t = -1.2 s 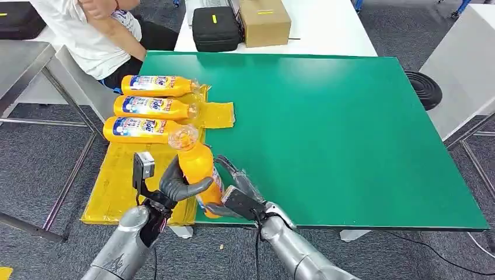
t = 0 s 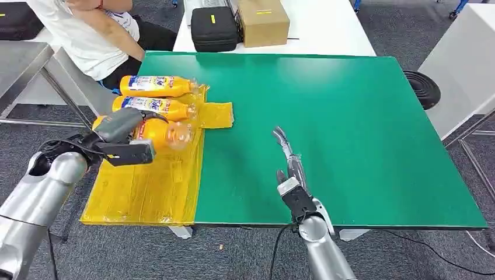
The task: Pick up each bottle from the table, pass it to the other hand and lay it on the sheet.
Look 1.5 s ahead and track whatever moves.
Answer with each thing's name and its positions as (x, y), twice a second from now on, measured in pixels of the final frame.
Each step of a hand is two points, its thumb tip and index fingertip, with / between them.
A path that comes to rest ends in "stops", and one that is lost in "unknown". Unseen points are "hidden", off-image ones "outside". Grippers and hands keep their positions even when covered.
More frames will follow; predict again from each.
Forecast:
orange detergent bottle: (142, 132) (138, 159) (136, 180) (147, 179)
left robot hand: (138, 144)/(168, 121) (137, 170)/(166, 151) (138, 190)/(167, 174) (147, 191)/(176, 172)
right robot hand: (279, 172)/(277, 128) (287, 172)/(285, 128) (293, 172)/(291, 128) (291, 172)/(289, 128)

